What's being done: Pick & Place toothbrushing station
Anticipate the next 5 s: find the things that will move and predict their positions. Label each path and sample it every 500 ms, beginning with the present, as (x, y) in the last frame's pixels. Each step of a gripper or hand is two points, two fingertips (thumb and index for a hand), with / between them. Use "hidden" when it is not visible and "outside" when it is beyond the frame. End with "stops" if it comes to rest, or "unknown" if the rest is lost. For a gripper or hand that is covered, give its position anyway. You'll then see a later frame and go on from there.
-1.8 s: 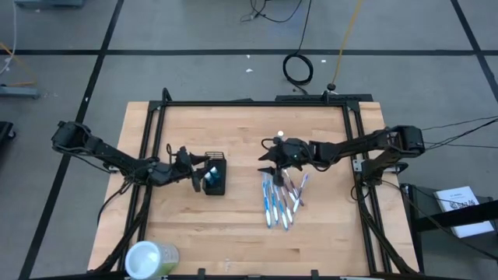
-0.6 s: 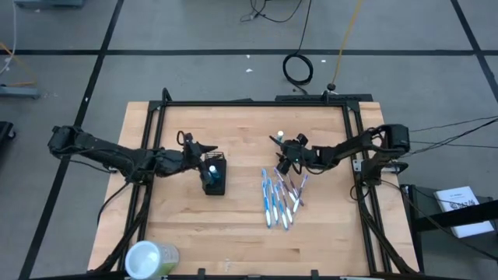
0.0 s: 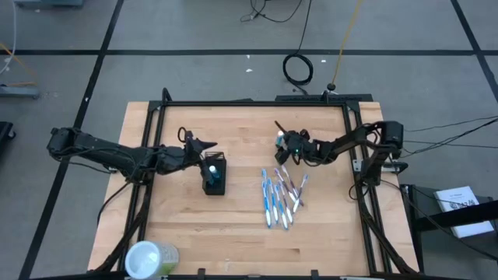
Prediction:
small blue mouthwash bottle: (279, 140) (279, 139) (280, 138) (270, 143) (260, 160) (256, 175) (255, 179) (255, 179) (252, 170) (238, 162) (218, 163)
robot's left gripper: (217, 144)/(222, 153) (218, 146)/(222, 155) (218, 146)/(222, 155) (218, 145)/(222, 154) (231, 154)/(234, 162) (254, 164)/(255, 174) (259, 171)/(259, 181) (258, 171)/(258, 180) (257, 171)/(257, 175) (240, 149)/(242, 153) (218, 158)/(221, 162)
robot's right gripper: (276, 145)/(284, 138) (275, 142)/(283, 135) (276, 140)/(280, 136) (265, 141)/(267, 137) (254, 166)/(254, 162) (250, 185)/(249, 180) (251, 186)/(249, 182) (251, 185)/(249, 181) (250, 183)/(249, 178) (252, 177)/(252, 168) (260, 170)/(261, 161)

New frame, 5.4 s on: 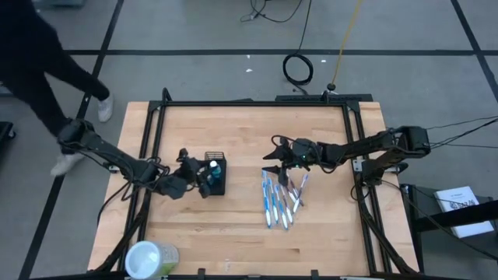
small blue mouthwash bottle: (215, 170) (213, 171) (211, 172) (211, 172) (210, 174) stops
pink and white toothbrush: (293, 186) (293, 186) (293, 186) (293, 186) (293, 186) (293, 186) (293, 186) (293, 186) (296, 185) (290, 176) (264, 163)
purple and white toothbrush: (300, 193) (300, 193) (300, 193) (300, 193) (300, 193) (300, 193) (300, 193) (300, 193) (306, 191) (316, 186) (321, 184)
robot's left gripper: (214, 162)/(216, 166) (214, 167)/(216, 170) (216, 170)/(218, 174) (218, 171)/(220, 175) (217, 168)/(223, 178) (216, 164)/(221, 175) (207, 152)/(213, 164) (208, 152)/(214, 163) (208, 152)/(214, 163) (208, 152)/(213, 163) (214, 155)/(219, 166)
robot's right gripper: (262, 168)/(262, 159) (261, 167)/(262, 158) (261, 167)/(262, 158) (261, 167)/(262, 158) (261, 167)/(262, 158) (263, 169)/(264, 159) (283, 169)/(287, 161) (281, 172)/(286, 165) (281, 172)/(285, 167) (275, 167)/(276, 166) (253, 158)/(254, 156)

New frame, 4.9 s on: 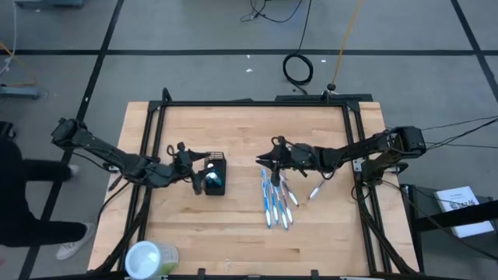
pink and white toothbrush: (265, 164) (259, 156) (259, 157) (259, 160) (248, 158) (223, 153) (204, 149) (205, 154) (208, 156) stops
passer-by's hand: outside outside (36, 100)/(33, 103) outside outside outside outside outside outside (121, 73)/(121, 79) (116, 26)/(115, 32)
robot's left gripper: (211, 154)/(216, 165) (233, 152)/(236, 164) (258, 149)/(260, 162) (264, 151)/(266, 161) (255, 150)/(256, 150) (214, 136)/(214, 136) (206, 140)/(206, 140) (207, 145)/(207, 146) (208, 147)/(211, 149) (204, 136)/(211, 145) (204, 135)/(211, 145)
robot's right gripper: (256, 160)/(256, 158) (255, 151)/(255, 149) (255, 151)/(255, 149) (255, 154)/(255, 153) (255, 158)/(255, 152) (269, 155)/(269, 145) (269, 148)/(272, 139) (269, 148)/(272, 139) (269, 150)/(272, 140) (280, 170)/(282, 161) (317, 174)/(324, 170)

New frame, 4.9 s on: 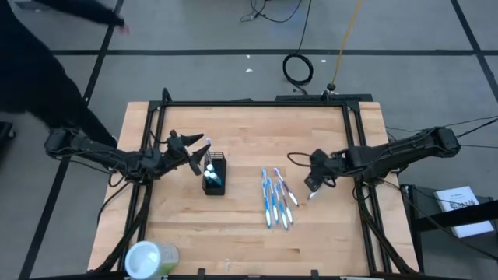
purple and white toothbrush: (321, 184) (321, 183) (320, 180) (315, 176) (311, 173) (311, 172) (308, 168) (295, 162) (273, 158) (272, 164) (272, 167)
passer-by's hand: (127, 27)/(127, 33) (95, 25)/(92, 29) outside outside outside outside outside outside outside outside outside
robot's left gripper: (204, 135)/(211, 144) (204, 136)/(211, 145) (204, 136)/(211, 145) (204, 136)/(211, 145) (204, 136)/(211, 145) (204, 135)/(211, 144) (204, 136)/(211, 144) (208, 139)/(213, 149) (225, 145)/(228, 156) (259, 152)/(262, 165) (271, 158)/(273, 170)
robot's right gripper: (309, 177)/(315, 172) (330, 174)/(338, 171) (325, 173)/(333, 171) (304, 162)/(310, 159) (302, 158)/(308, 154) (302, 164)/(308, 159) (304, 163)/(306, 161) (276, 157)/(276, 157) (264, 150)/(264, 150) (264, 157)/(264, 157) (264, 160)/(264, 159)

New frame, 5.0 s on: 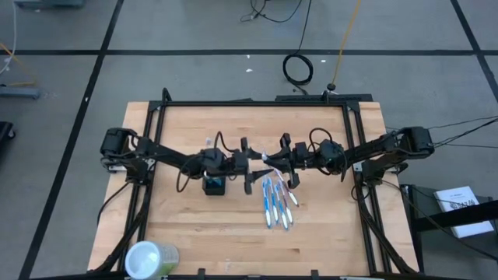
purple and white toothbrush: (272, 167) (271, 166) (243, 152) (212, 142) (201, 144) (201, 149) (205, 152) (208, 154) stops
robot's left gripper: (271, 158)/(273, 170) (272, 163)/(272, 163) (250, 149)/(250, 149) (210, 139)/(211, 139) (204, 144)/(204, 144) (203, 146)/(204, 147) (209, 152)/(209, 152) (211, 154)/(212, 155) (208, 150)/(214, 156) (205, 144)/(211, 152) (207, 142)/(212, 152)
robot's right gripper: (264, 160)/(264, 159) (263, 163)/(263, 159) (275, 162)/(274, 151) (280, 155)/(281, 145) (280, 154)/(281, 144) (280, 154)/(281, 144) (280, 154)/(281, 144) (280, 154)/(281, 144) (280, 155)/(281, 145) (280, 156)/(281, 146) (282, 166)/(284, 157)

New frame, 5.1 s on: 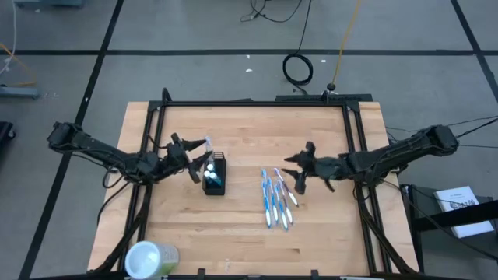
pink and white toothbrush: (286, 187) (287, 187) (289, 181) (293, 169) (295, 167) (295, 167) (295, 167) (296, 166) (287, 161) (261, 157) (258, 159)
robot's left gripper: (207, 141)/(212, 151) (207, 138)/(213, 148) (206, 137)/(213, 146) (207, 138)/(213, 147) (207, 140)/(214, 149) (207, 140)/(213, 149) (207, 141)/(213, 150) (207, 141)/(213, 150) (207, 141)/(213, 150) (218, 148)/(222, 157) (224, 150)/(227, 160)
robot's right gripper: (281, 169)/(284, 160) (283, 186)/(286, 178) (289, 180)/(293, 172) (288, 168)/(292, 162) (286, 164)/(290, 158) (290, 156)/(295, 151) (287, 159)/(293, 155) (287, 161)/(289, 159) (271, 154)/(271, 154) (249, 154)/(249, 154) (244, 154)/(244, 153)

